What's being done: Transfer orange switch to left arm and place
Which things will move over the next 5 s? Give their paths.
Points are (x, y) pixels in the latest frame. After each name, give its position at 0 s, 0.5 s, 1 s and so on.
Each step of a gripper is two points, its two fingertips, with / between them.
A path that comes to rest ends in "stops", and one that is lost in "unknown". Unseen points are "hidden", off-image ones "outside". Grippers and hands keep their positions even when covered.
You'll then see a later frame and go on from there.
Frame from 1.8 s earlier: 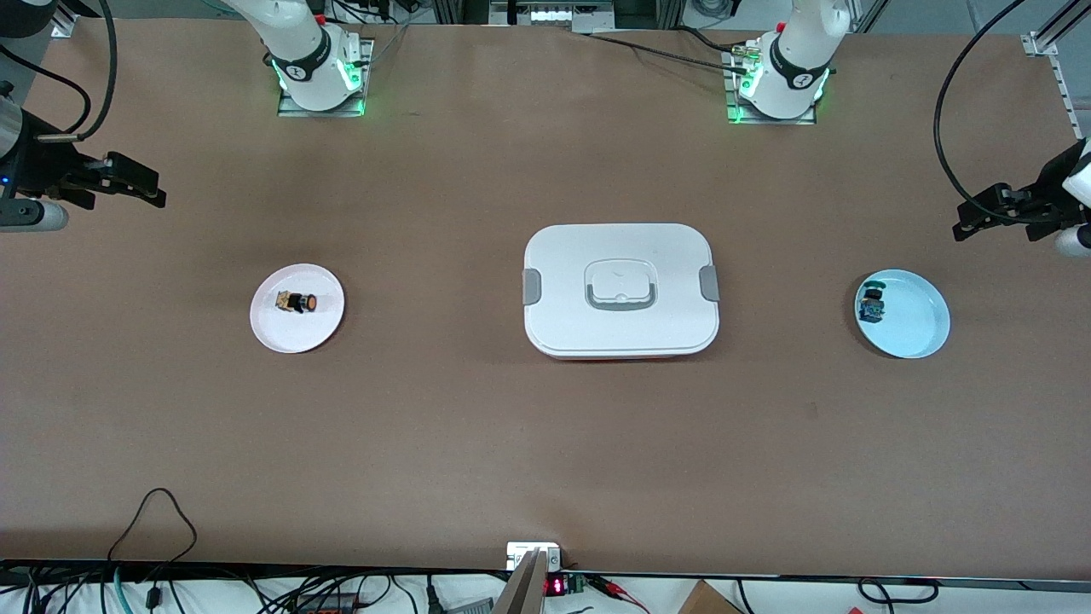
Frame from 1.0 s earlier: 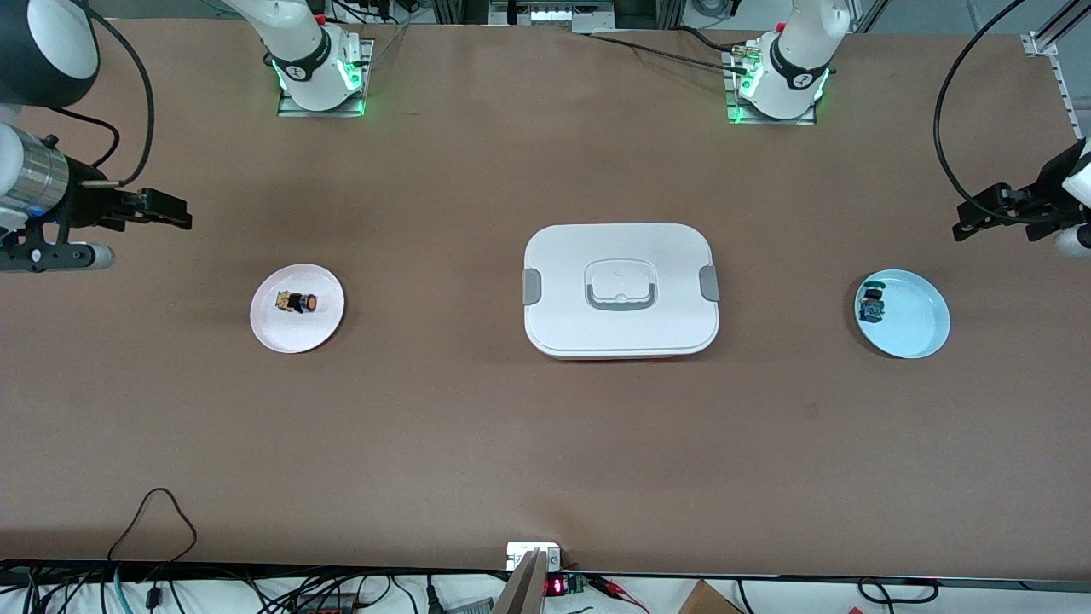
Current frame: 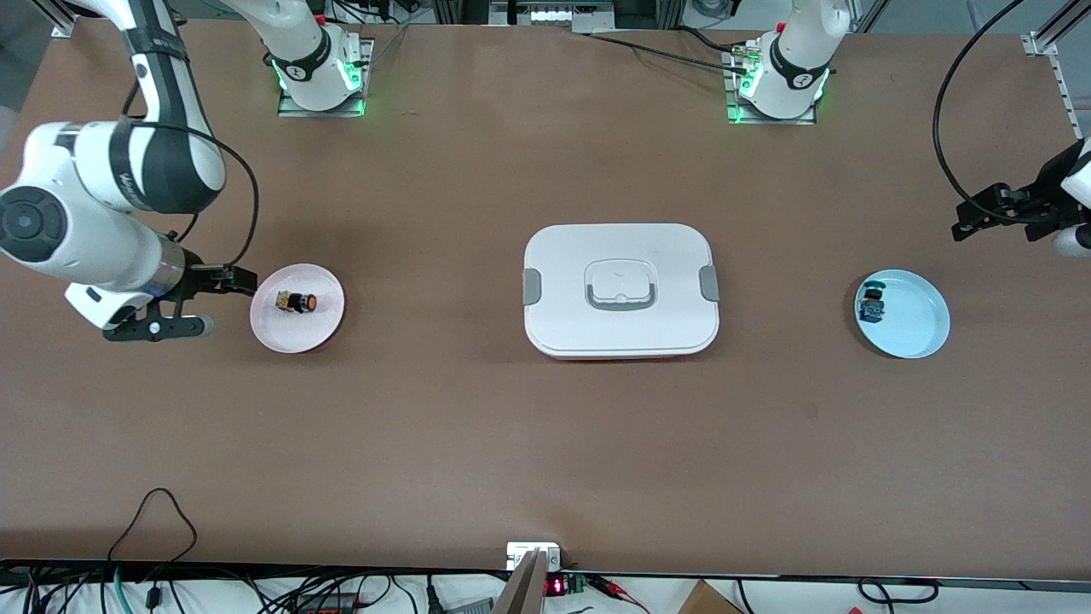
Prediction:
robot's right gripper: (193, 293)/(248, 290) (221, 295)/(272, 292) (239, 290)/(287, 290) (255, 297)/(300, 298) (264, 306)/(308, 308) (269, 305)/(313, 307) (270, 303)/(313, 305) (271, 300)/(314, 302) stops

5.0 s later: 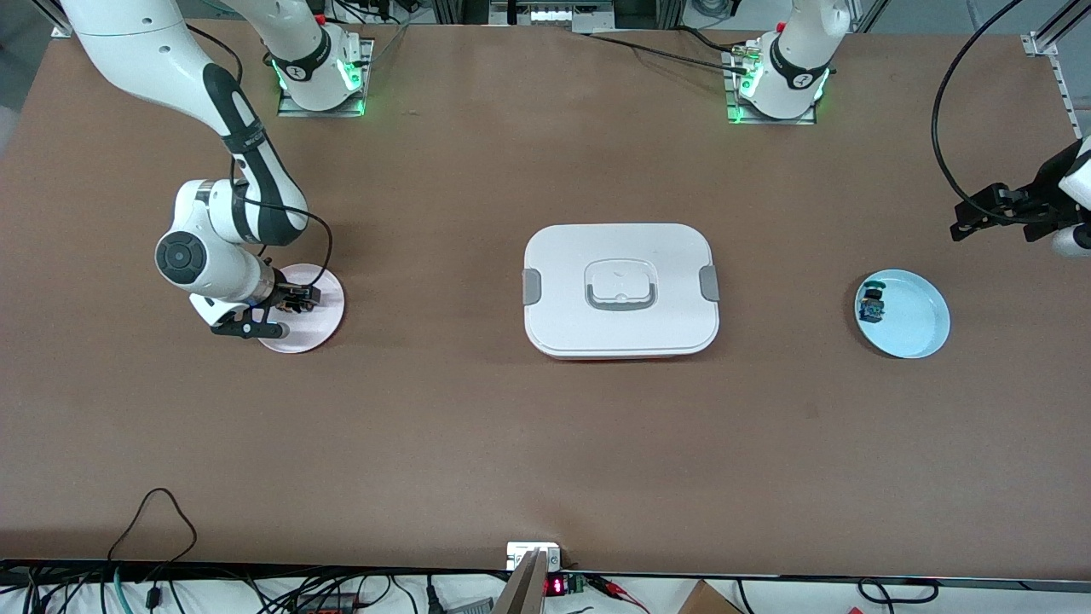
orange and black switch: (298, 302) (309, 303) (304, 300) (329, 294) (371, 284) (423, 253) (485, 216) (521, 202) (545, 196) (570, 190) (574, 186)
robot's left gripper: (955, 235)/(1023, 236) (955, 235)/(1023, 236) (955, 235)/(1023, 236) (951, 234)/(1019, 235) (929, 219)/(996, 224) (818, 178)/(855, 195) (739, 161)/(745, 183) (630, 196)/(622, 223) (556, 190)/(554, 214) (554, 175)/(552, 202) (549, 170)/(550, 190)
robot's right gripper: (279, 297)/(311, 300) (290, 300)/(322, 301) (282, 301)/(317, 297) (302, 305)/(339, 293) (355, 294)/(389, 269) (418, 268)/(436, 226) (489, 238)/(490, 191) (535, 232)/(530, 184) (579, 204)/(571, 154) (582, 211)/(576, 162) (584, 213)/(578, 164)

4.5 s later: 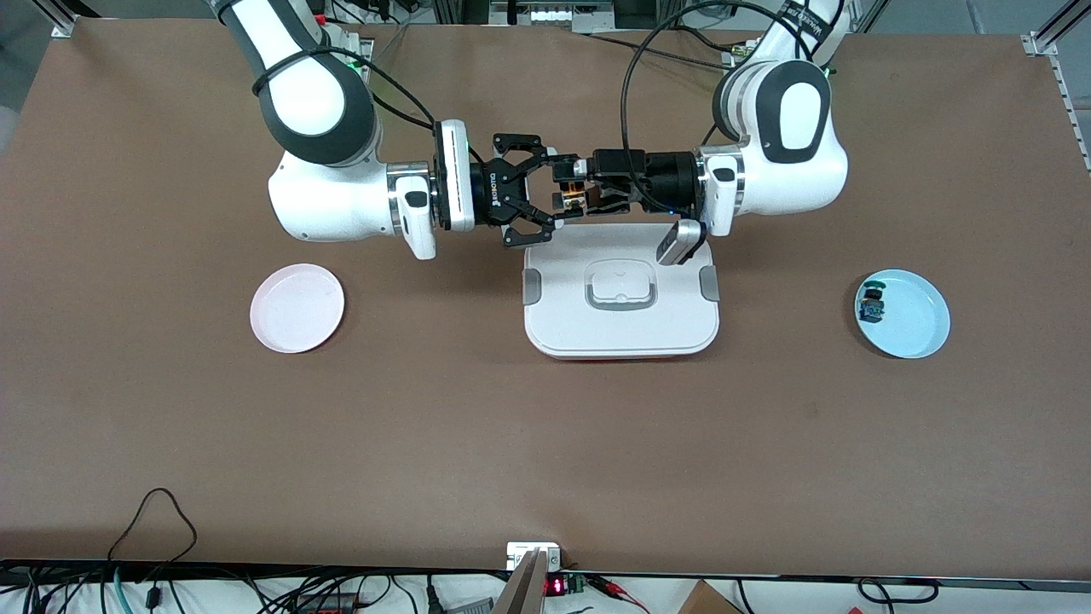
orange and black switch: (571, 189) (574, 186) (576, 186) (579, 184) (581, 184) (582, 185) (585, 185) (591, 188) (622, 201) (695, 221) hidden
robot's left gripper: (553, 174)/(552, 201) (549, 170)/(550, 190) (559, 182)/(559, 198) (562, 187)/(562, 201) (570, 196)/(570, 207) (570, 196)/(570, 207) (575, 198)/(574, 209) (578, 197)/(582, 210) (605, 201)/(615, 218) (680, 219)/(694, 236) (761, 245)/(776, 264)
robot's right gripper: (582, 211)/(576, 162) (584, 213)/(579, 164) (586, 212)/(581, 163) (591, 209)/(585, 160) (591, 210)/(586, 161) (591, 210)/(586, 161) (586, 219)/(580, 153) (560, 240)/(558, 174) (513, 263)/(512, 195) (438, 242)/(428, 176) (374, 244)/(385, 197)

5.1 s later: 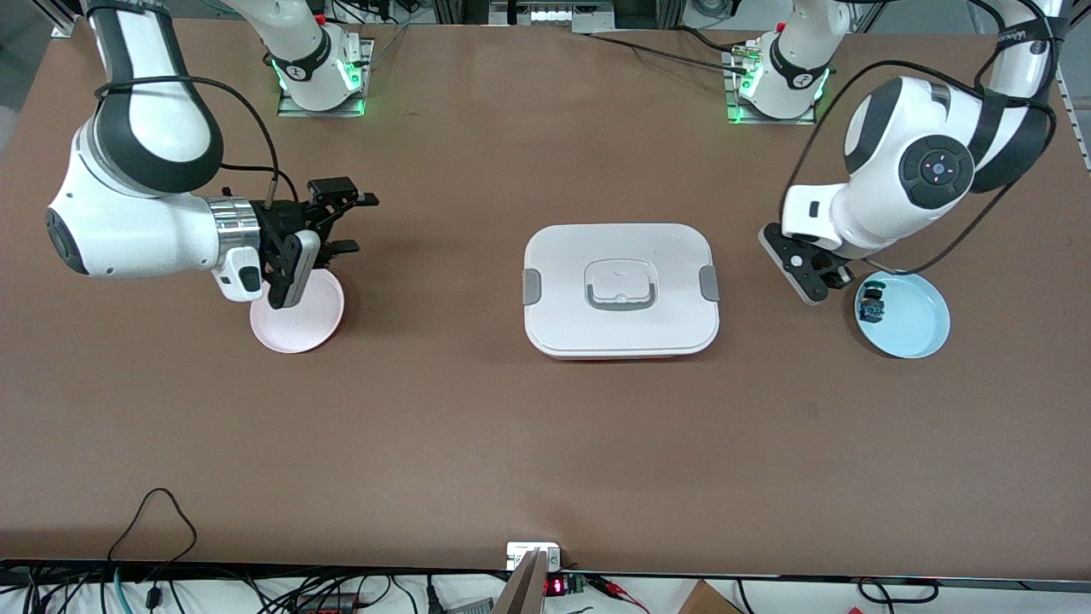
robot's left gripper: (782, 252)/(797, 271) (863, 291)/(871, 312) (908, 309)/(911, 330) (901, 314)/(902, 333) (898, 314)/(900, 333) (898, 314)/(900, 333) (898, 313)/(900, 332) (901, 299)/(905, 339) (916, 283)/(918, 329) (918, 261)/(937, 310) (894, 229)/(933, 272)
robot's right gripper: (358, 243)/(376, 201) (264, 247)/(306, 224) (191, 246)/(249, 231) (136, 247)/(201, 245) (129, 239)/(196, 240) (135, 229)/(200, 229) (132, 227)/(195, 227) (130, 236)/(194, 235) (111, 221)/(177, 219) (106, 215)/(173, 214) (107, 205)/(173, 204)

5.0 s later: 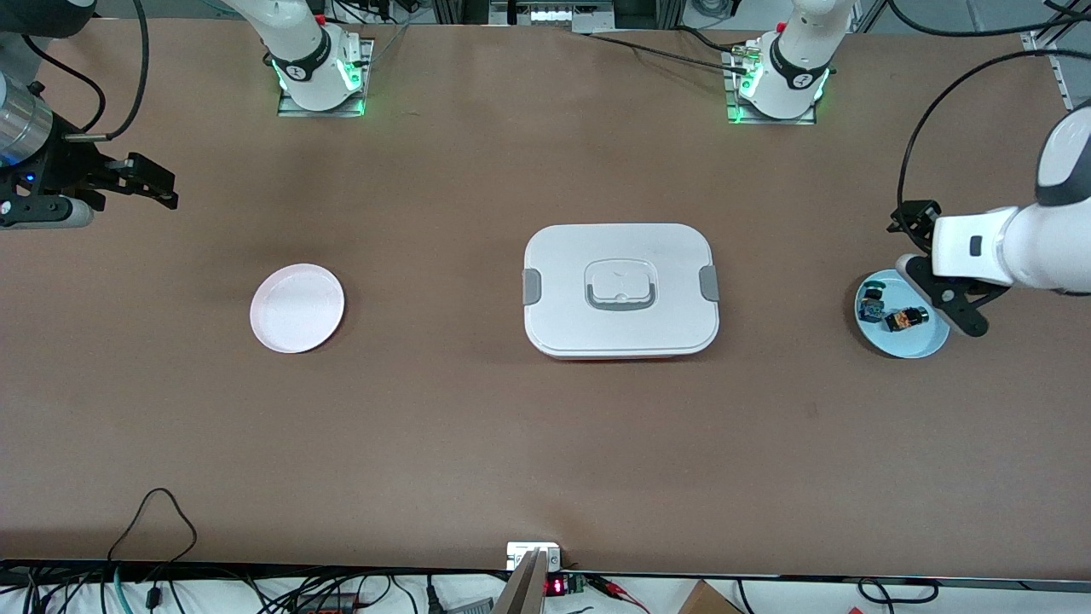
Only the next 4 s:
robot's left gripper: (894, 227)/(935, 270) (890, 226)/(950, 261) (892, 253)/(964, 258) (896, 217)/(966, 216) (902, 220)/(969, 223) (915, 229)/(984, 231) (921, 222)/(991, 221) stops

